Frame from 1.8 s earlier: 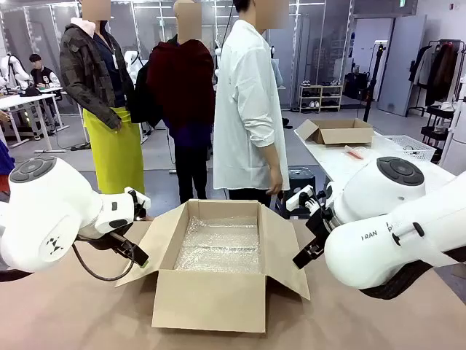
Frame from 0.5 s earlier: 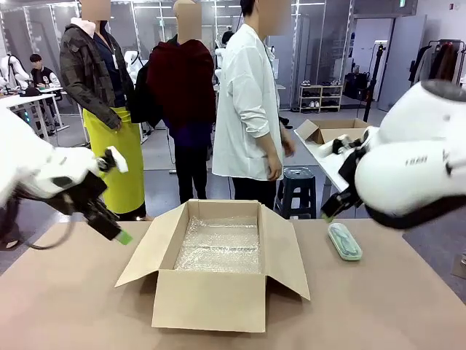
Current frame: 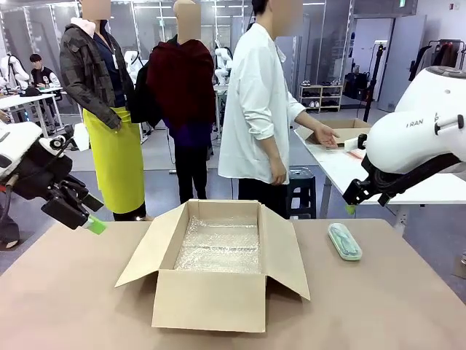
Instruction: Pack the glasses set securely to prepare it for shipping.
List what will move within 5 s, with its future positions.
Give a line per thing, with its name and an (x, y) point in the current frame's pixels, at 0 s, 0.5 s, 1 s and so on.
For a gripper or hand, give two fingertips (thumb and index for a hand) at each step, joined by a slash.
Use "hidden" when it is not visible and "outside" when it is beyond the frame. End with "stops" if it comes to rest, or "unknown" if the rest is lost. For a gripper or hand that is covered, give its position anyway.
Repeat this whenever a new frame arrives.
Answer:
green glasses case: (344, 241) (344, 241) (344, 241) (344, 241) (344, 241) (345, 242) (348, 233) (350, 211) (292, 202) (259, 208) (241, 223)
pink glasses case: (355, 152) hidden hidden hidden hidden (323, 107) (310, 109) (307, 115) hidden hidden hidden
hand on the left: (284, 177)/(274, 184) outside outside outside (367, 111)/(371, 117) (322, 103)/(325, 110) (308, 105)/(310, 113) (304, 117)/(307, 122) (272, 127)/(276, 133) outside outside
hand on the right: (339, 136)/(337, 147) outside outside outside outside outside (302, 111)/(300, 117) (303, 109)/(304, 114) outside outside outside
robot's right gripper: (379, 206)/(348, 211) (378, 206)/(348, 211) (375, 217)/(345, 220) (367, 232)/(340, 234) (361, 240)/(333, 240) (352, 249)/(334, 249) (353, 246)/(334, 245) (357, 218)/(338, 220) (312, 201)/(303, 210) (244, 210)/(240, 221) (233, 228)/(230, 239)

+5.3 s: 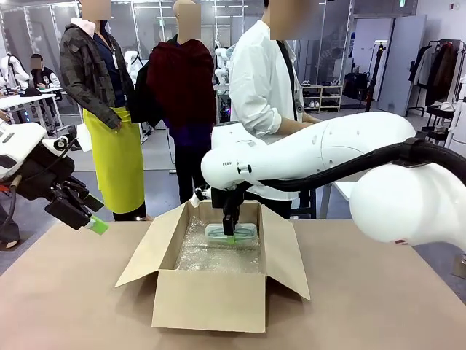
pink glasses case: hidden hidden hidden hidden hidden (276, 182) (286, 186) (292, 189) (288, 191) (282, 192) (279, 192)
hand on the left: outside outside outside outside outside (274, 175)/(275, 190) (280, 184)/(283, 195) (287, 189)/(286, 199) (284, 192)/(281, 202) (277, 193)/(275, 203) (274, 193)/(271, 203)
hand on the right: outside outside outside outside outside (288, 182)/(286, 191) (297, 183)/(293, 193) (303, 188)/(300, 196) (297, 191)/(294, 199) (291, 192)/(288, 201) (287, 193)/(285, 201)
robot's right gripper: (233, 232)/(230, 243) (234, 227)/(229, 240) (234, 225)/(229, 239) (235, 225)/(229, 239) (235, 225)/(229, 239) (249, 193)/(241, 207) (283, 181)/(269, 194) (327, 188)/(306, 196) (371, 209)/(350, 216) (379, 219)/(359, 227) (380, 219)/(359, 227)

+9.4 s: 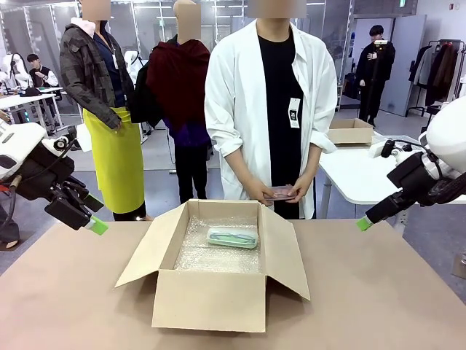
pink glasses case: (280, 193) (280, 193) (280, 193) (280, 193) (279, 193) (279, 193) (279, 193) (286, 191) (297, 188) (312, 194) (338, 230)
hand on the left: (275, 194)/(271, 204) (275, 194)/(271, 204) (275, 194)/(271, 204) (275, 194)/(271, 204) (274, 194)/(271, 204) (274, 194)/(270, 205) (273, 195)/(270, 205) (265, 196)/(260, 206) (252, 197)/(245, 207) (239, 198)/(232, 208) (231, 196)/(224, 204)
hand on the right: (288, 194)/(285, 202) (288, 194)/(285, 202) (288, 194)/(285, 202) (288, 194)/(285, 202) (288, 194)/(285, 202) (288, 194)/(285, 202) (287, 195)/(285, 203) (295, 192)/(291, 201) (307, 187)/(301, 197) (319, 188)/(316, 199) (328, 210)/(343, 218)

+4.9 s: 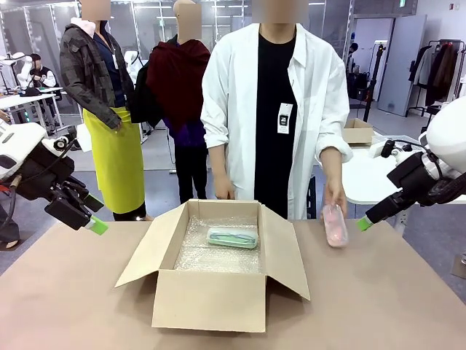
pink glasses case: (335, 225) (349, 251) (354, 254) (354, 254) (354, 254) (354, 254) (354, 254) (355, 254) (357, 254) (360, 248) (355, 228)
small bubble wrap sheet: hidden hidden hidden hidden hidden hidden hidden hidden (341, 136) (351, 148) hidden
hand on the left: (233, 197)/(226, 205) (224, 195)/(219, 201) (222, 197)/(216, 205) (228, 199)/(222, 208) (234, 202)/(229, 211) (254, 201)/(248, 209) (282, 191)/(276, 198) (317, 172)/(311, 181) (351, 153)/(347, 165) (363, 156)/(362, 165) (368, 157)/(369, 166)
hand on the right: (327, 206)/(344, 215) (332, 227)/(342, 231) (330, 215)/(352, 219) (308, 202)/(320, 207) (287, 189)/(289, 195) (322, 163)/(326, 171) (318, 168)/(333, 167) (320, 149)/(333, 147) (323, 131)/(333, 127) (339, 142)/(349, 143) outside
robot's right gripper: (379, 219)/(359, 227) (379, 219)/(359, 227) (379, 219)/(359, 227) (379, 219)/(359, 227) (381, 208)/(355, 212) (376, 215)/(347, 217) (371, 237)/(343, 237) (369, 249)/(340, 250) (363, 253)/(344, 253) (364, 252)/(344, 252) (357, 221)/(338, 224)

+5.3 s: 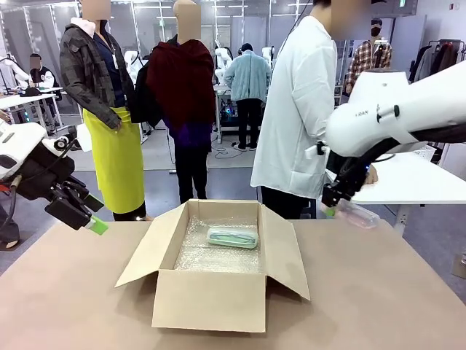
pink glasses case: (350, 213) (284, 211) (237, 233) (229, 242) (232, 259) (232, 264) stops
small open cardboard box: hidden (339, 131) hidden hidden hidden hidden hidden hidden hidden hidden (357, 152)
hand on the left: (376, 173)/(372, 182) (365, 171)/(361, 179) (358, 173)/(352, 179) outside outside (360, 85)/(365, 92) outside outside outside outside outside
robot's right gripper: (343, 208)/(328, 215) (267, 207)/(263, 219) (224, 231)/(223, 245) (216, 239)/(214, 253) (220, 255)/(218, 269) (221, 257)/(217, 275) (224, 249)/(220, 270) (223, 252)/(219, 273) (223, 251)/(219, 272) (223, 250)/(219, 271) (245, 202)/(236, 222)

